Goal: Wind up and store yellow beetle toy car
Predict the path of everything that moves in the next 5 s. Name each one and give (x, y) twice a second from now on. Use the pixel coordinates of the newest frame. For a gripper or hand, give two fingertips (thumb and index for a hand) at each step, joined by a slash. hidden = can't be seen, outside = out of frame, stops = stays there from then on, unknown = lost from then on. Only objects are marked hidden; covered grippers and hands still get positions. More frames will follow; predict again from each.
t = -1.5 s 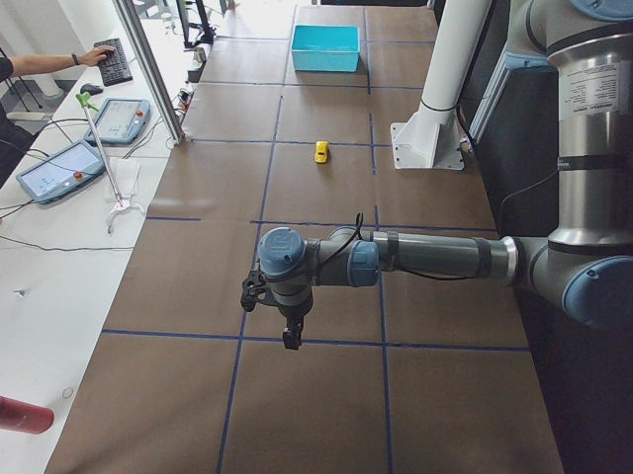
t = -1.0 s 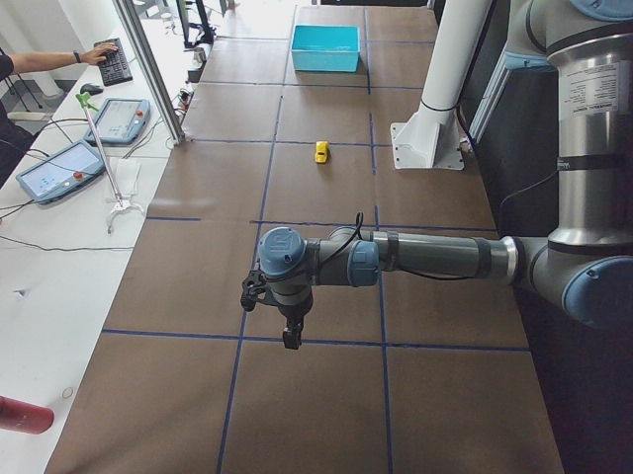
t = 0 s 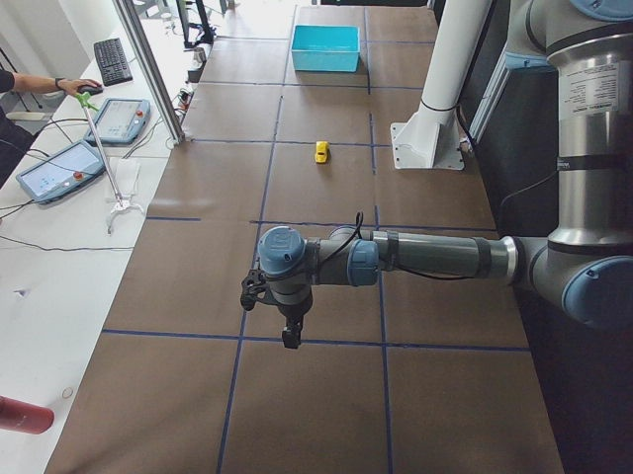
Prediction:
human hand: (86, 95)/(102, 88) (92, 87)/(108, 78) (98, 79)/(113, 69) (91, 86)/(106, 77) (84, 94)/(100, 86) (86, 93)/(102, 85) (90, 86)/(105, 77) (95, 79)/(108, 70) (95, 78)/(108, 69) (91, 86)/(105, 77) (86, 94)/(101, 85)
robot's left gripper: (298, 342)/(305, 307) (293, 336)/(302, 302) (272, 285)/(290, 258) (272, 203)/(297, 189) (290, 160)/(314, 151) (306, 143)/(330, 137) (309, 139)/(333, 138) (313, 137)/(336, 136) (313, 138)/(335, 138) stops

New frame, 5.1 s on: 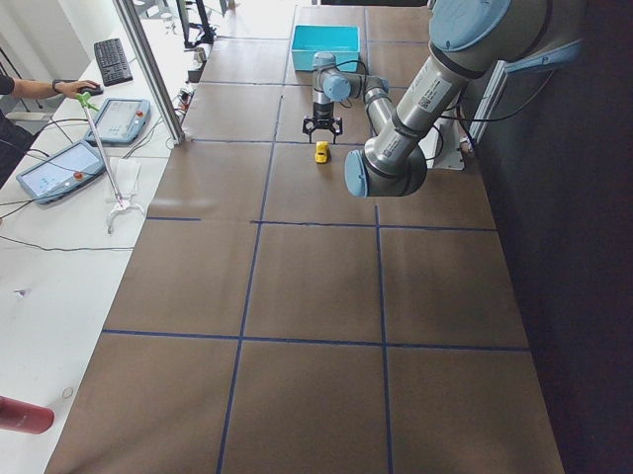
yellow toy car: (321, 152) (321, 152) (321, 152) (321, 152) (322, 152) (322, 151) (322, 143) (322, 135) (321, 129) (320, 133) (321, 138)
human hand: (85, 96)/(100, 88) (59, 118)/(62, 115) (32, 140)/(24, 142) outside outside outside outside outside outside outside outside
robot's left gripper: (312, 142)/(334, 143) (313, 144)/(335, 145) (314, 145)/(335, 146) (315, 146)/(335, 147) (315, 146)/(333, 147) (319, 147)/(329, 148) (317, 140)/(327, 141) (317, 128)/(327, 130) (318, 125)/(328, 126) (318, 128)/(327, 129) (318, 131)/(328, 132)

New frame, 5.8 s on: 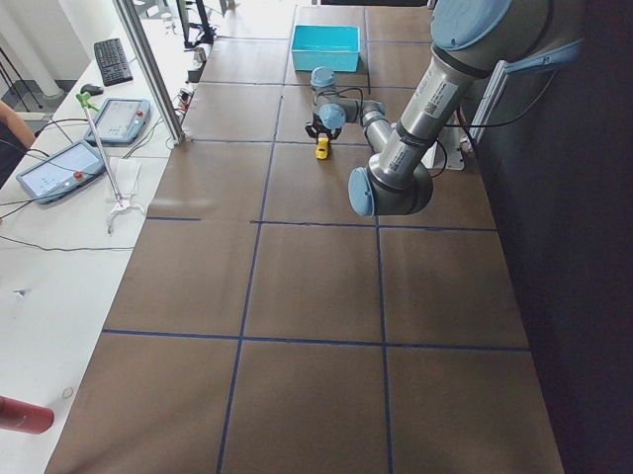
yellow toy car: (322, 147) (322, 149) (327, 121) (332, 91) (333, 83) (333, 78) stops
robot's left gripper: (319, 143)/(329, 144) (317, 151)/(331, 153) (312, 159)/(335, 162) (308, 169)/(332, 172) (304, 187)/(330, 188) (290, 232)/(318, 229) (282, 292)/(309, 274) (299, 318)/(313, 285) (305, 316)/(311, 281) (311, 321)/(314, 285) (316, 329)/(317, 293)
robot's right gripper: outside outside outside outside outside outside outside (325, 2)/outside outside outside (302, 3)/outside

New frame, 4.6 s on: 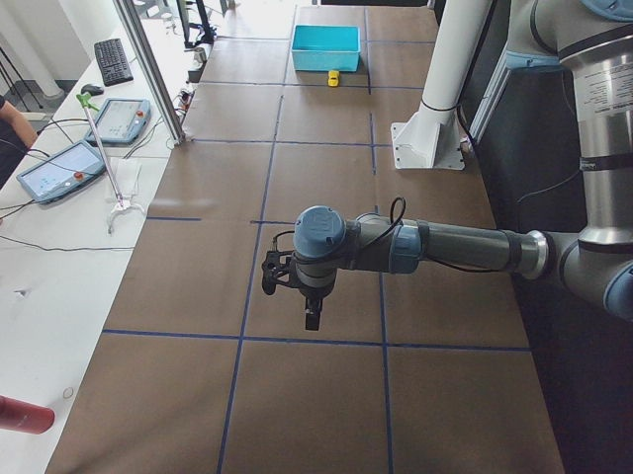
robot's left gripper: (313, 323)/(316, 287) (316, 332)/(318, 296) (318, 338)/(319, 301) (321, 345)/(320, 307) stops
robot's right gripper: outside (302, 8)/(299, 1) (307, 27)/(298, 21) (315, 36)/(302, 32) (327, 53)/(309, 50) (334, 60)/(314, 58) (336, 57)/(317, 57) (338, 59)/(319, 59) (341, 65)/(322, 66) (342, 70)/(324, 72) (342, 72)/(324, 74)

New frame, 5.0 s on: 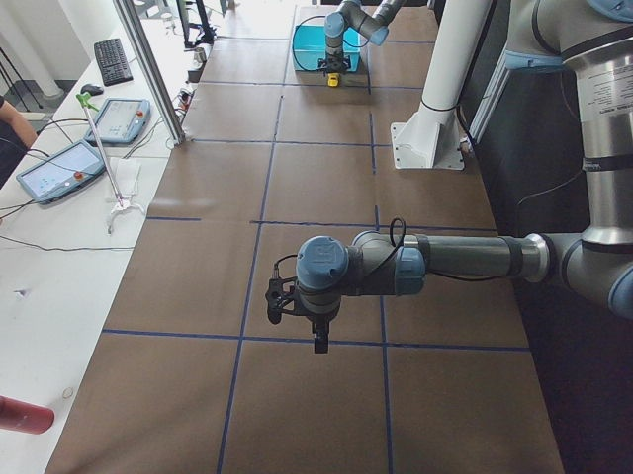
yellow toy car: (333, 78) (333, 78) (329, 70) (324, 56) (322, 36) (325, 39) (328, 42) (329, 43) hidden hidden hidden
robot's right gripper: (342, 72)/(324, 74) (339, 74)/(327, 75) (335, 73)/(326, 74) (328, 53)/(319, 53) (327, 29)/(318, 29) (331, 33)/(322, 33) (331, 39)/(322, 39) (335, 47)/(326, 48) (338, 49)/(326, 50) (336, 41)/(319, 41) (325, 9)/(308, 4)

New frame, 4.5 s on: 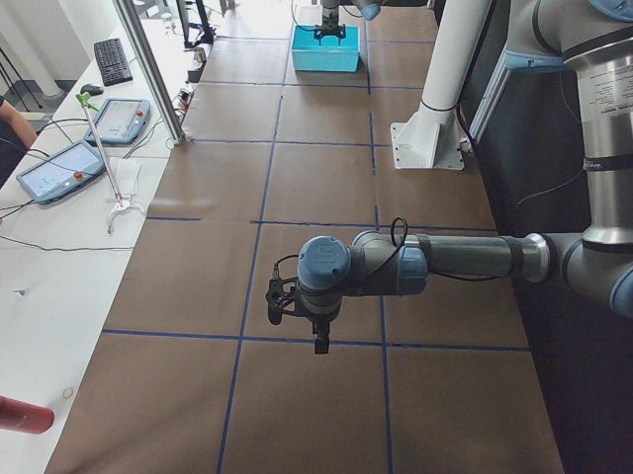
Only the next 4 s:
robot's right gripper: (337, 42)/(320, 43) (325, 12)/(308, 7) outside outside outside outside stops

